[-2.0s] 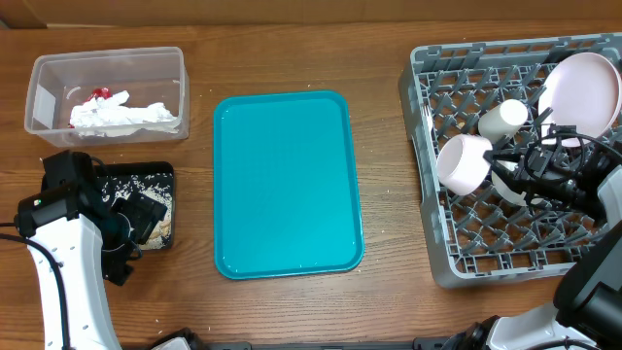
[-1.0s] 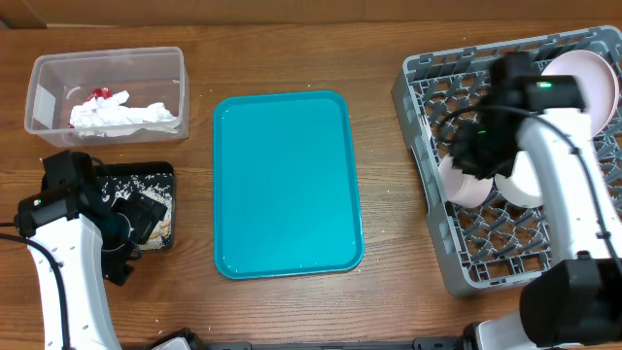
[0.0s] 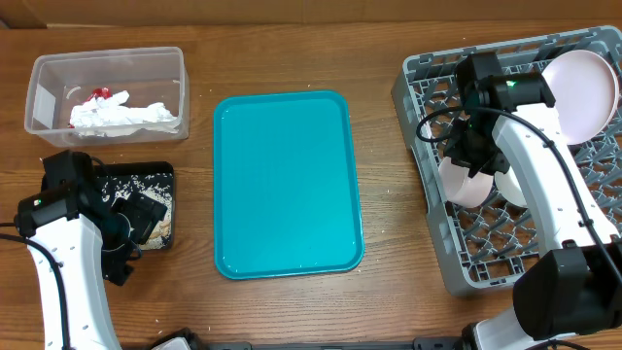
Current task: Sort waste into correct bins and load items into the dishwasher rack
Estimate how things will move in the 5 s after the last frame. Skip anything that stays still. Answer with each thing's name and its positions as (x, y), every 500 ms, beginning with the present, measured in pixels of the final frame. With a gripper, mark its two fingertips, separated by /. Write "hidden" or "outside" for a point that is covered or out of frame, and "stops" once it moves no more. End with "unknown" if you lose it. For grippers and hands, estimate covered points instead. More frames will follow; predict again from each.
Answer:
pink bowl: (466, 180) (469, 180) (472, 181) (470, 181) (469, 181) (469, 181) (475, 189) stops
robot's right gripper: (467, 164)/(479, 167) (467, 173)/(467, 173) (467, 179)/(467, 179) (485, 189)/(485, 189) (471, 171)/(477, 173) (476, 166)/(477, 166) (475, 180)/(475, 180) (500, 186)/(500, 186) (499, 174)/(504, 176) (492, 178)/(500, 182) (487, 162)/(501, 168)

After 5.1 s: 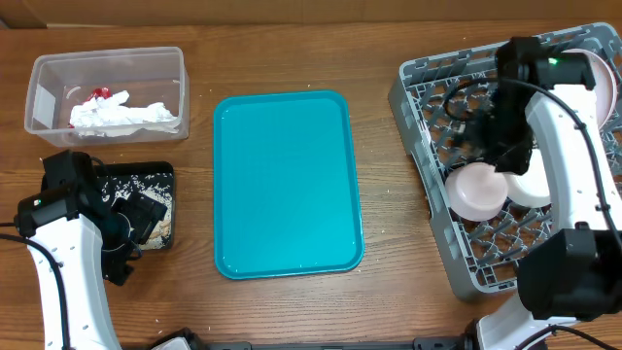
pink bowl: (476, 192) (476, 192) (474, 189) (473, 187) (471, 185) stops
robot's right gripper: (453, 153)/(495, 169) (420, 161)/(449, 166) (427, 154)/(435, 155) (456, 146)/(458, 147) (403, 146)/(439, 150) (425, 153)/(431, 154) (425, 150)/(430, 151) (415, 141)/(465, 151) (411, 168)/(470, 175) (404, 208)/(463, 216) (410, 196)/(460, 202)

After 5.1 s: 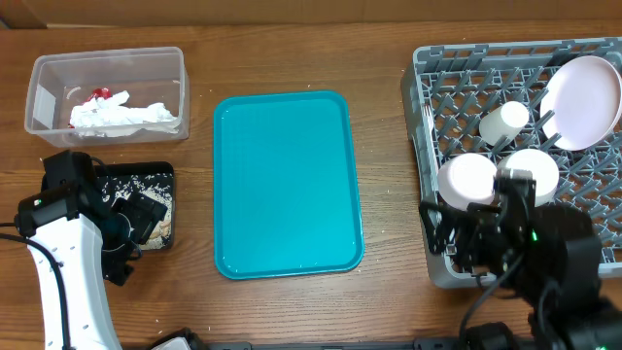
robot's left gripper: (134, 267)/(161, 220) (133, 267)/(161, 220) (133, 267)/(161, 220) (133, 267)/(161, 220) (133, 267)/(161, 220) (133, 267)/(161, 220) (133, 260)/(164, 212) (132, 269)/(180, 235) (174, 210)/(220, 210) (192, 204)/(238, 213) (185, 201)/(236, 215)
robot's right gripper: (421, 205)/(468, 205) (409, 229)/(450, 207) (412, 228)/(454, 208) (424, 208)/(468, 195) (448, 198)/(495, 196) stops

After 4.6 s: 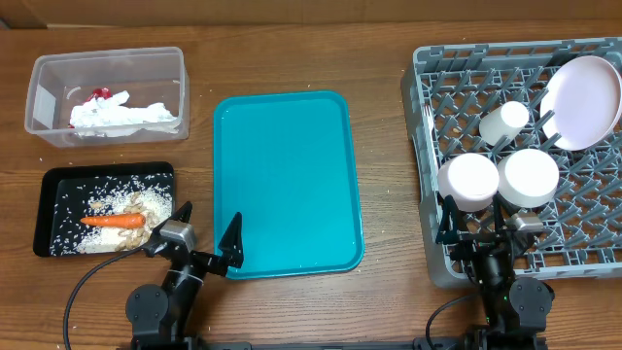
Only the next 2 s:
robot's left gripper: (192, 204)/(238, 214) (179, 200)/(231, 213) (153, 205)/(208, 208) stops

